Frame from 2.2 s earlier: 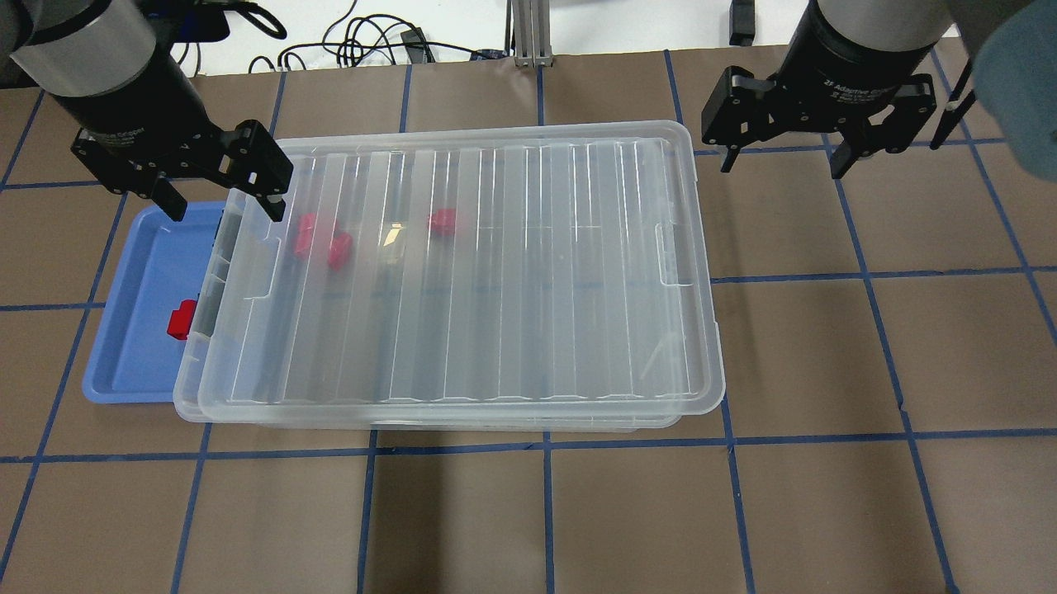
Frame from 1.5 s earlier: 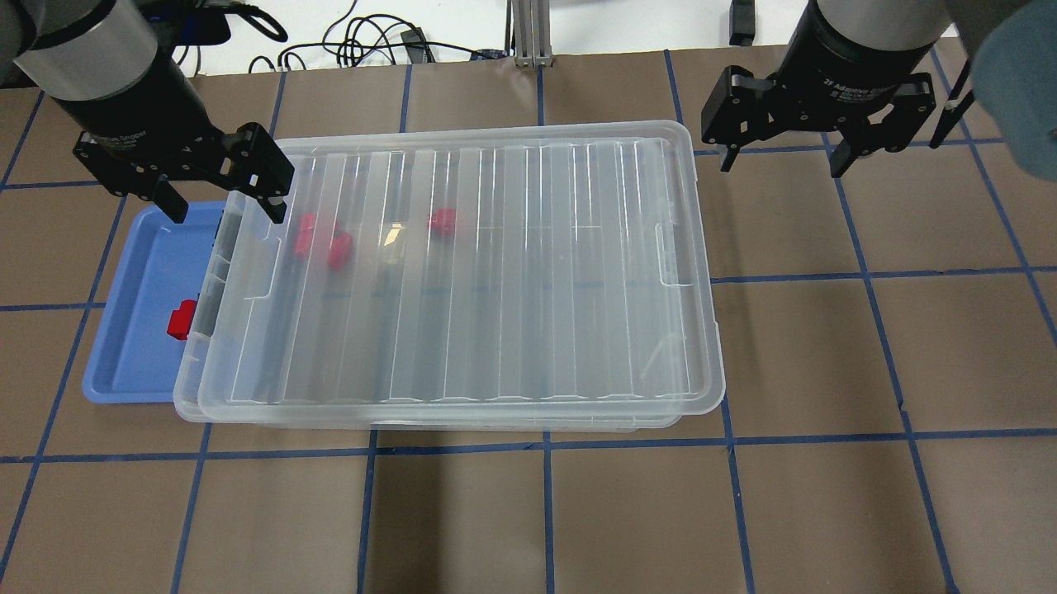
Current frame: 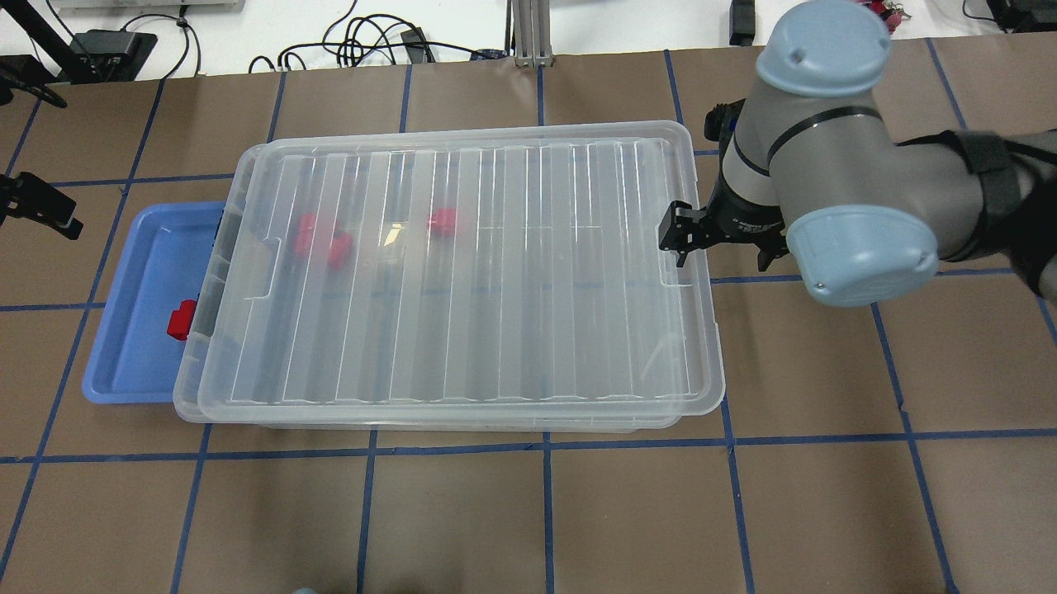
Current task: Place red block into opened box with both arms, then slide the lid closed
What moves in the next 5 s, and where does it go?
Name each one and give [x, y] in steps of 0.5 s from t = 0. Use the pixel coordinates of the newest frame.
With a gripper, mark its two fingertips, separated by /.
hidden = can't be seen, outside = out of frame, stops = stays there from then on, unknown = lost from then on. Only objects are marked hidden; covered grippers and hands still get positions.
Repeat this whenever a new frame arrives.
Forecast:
clear plastic lid: [457, 271] [466, 271] [488, 270] [523, 267] [557, 266] [580, 268] [598, 269] [609, 270] stops
red block: [185, 320] [185, 320] [185, 320] [185, 320] [184, 321] [181, 323] [153, 307] [98, 273] [109, 248] [176, 232] [239, 218]
robot's left gripper: [5, 223]/[76, 232] [60, 269]/[120, 276] [107, 297]/[159, 295] [133, 315]/[182, 309] [150, 325]/[197, 317] [160, 331]/[201, 322] [171, 326]/[189, 323] [119, 291]/[140, 288] [52, 225]/[77, 221] [144, 186]/[172, 181] [235, 228]/[261, 223]
robot's right gripper: [685, 257]/[760, 261] [685, 258]/[757, 261] [723, 253]/[798, 252] [755, 247]/[831, 243] [775, 246]/[853, 236] [808, 242]/[887, 229] [838, 241]/[917, 224] [848, 240]/[928, 223] [837, 205]/[922, 193] [793, 160]/[889, 161] [748, 163]/[845, 170]

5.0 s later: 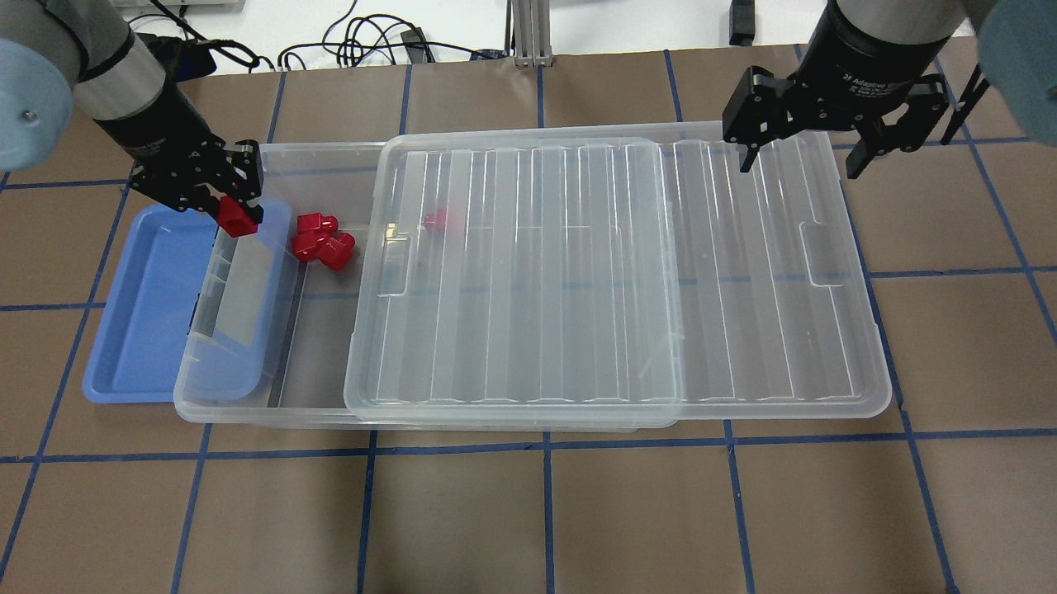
red block: [238, 216] [261, 248] [284, 280] [304, 306] [311, 316] [321, 325] [330, 328] stops
robot's left gripper: [231, 224]/[257, 218] [275, 271]/[299, 266] [293, 303]/[316, 299] [302, 315]/[324, 312] [309, 324]/[331, 320] [312, 332]/[334, 328] [294, 328]/[343, 319] [274, 311]/[334, 302] [216, 263]/[287, 252] [155, 217]/[240, 207] [206, 225]/[293, 222]
robot's right gripper: [748, 163]/[845, 170] [750, 162]/[847, 168] [750, 163]/[848, 169] [750, 164]/[848, 170] [751, 164]/[849, 170] [752, 164]/[850, 170] [752, 164]/[850, 170] [754, 164]/[852, 170] [812, 155]/[913, 154] [909, 186]/[1005, 177] [908, 256]/[992, 255]

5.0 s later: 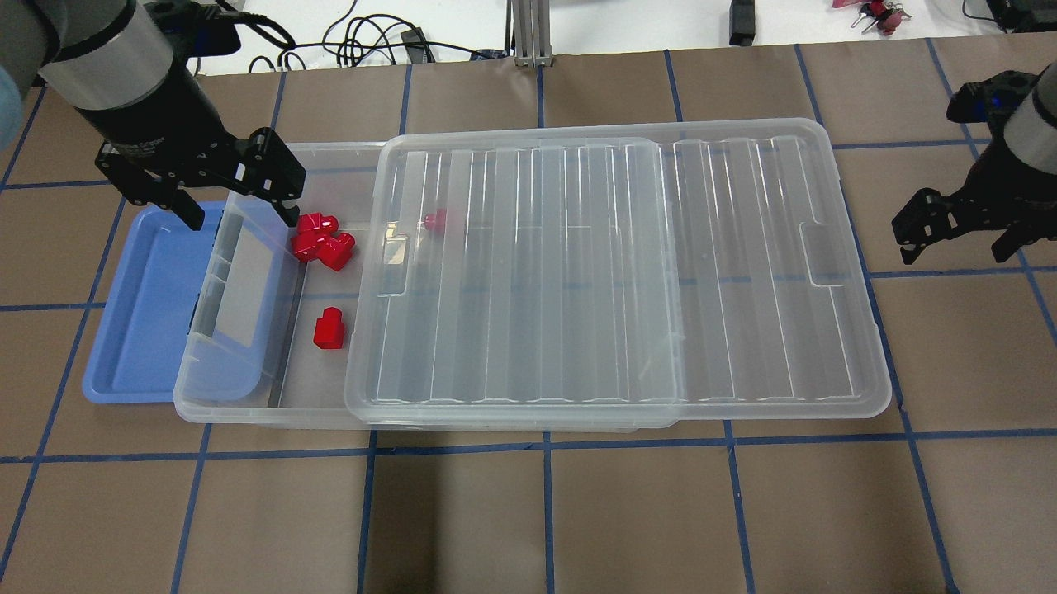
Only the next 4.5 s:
clear plastic lid: [614, 271] [581, 271] [549, 271] [513, 271] [475, 271] [456, 271] stops
robot's left gripper: [204, 224]/[290, 221] [218, 244]/[303, 243] [215, 248]/[300, 247] [215, 250]/[300, 249] [217, 251]/[301, 249] stops
robot's right gripper: [910, 253]/[995, 252] [876, 268]/[955, 270] [818, 266]/[892, 268] [763, 265]/[836, 267] [720, 259]/[792, 266] [709, 250]/[780, 257] [730, 203]/[813, 210] [753, 187]/[848, 194] stops

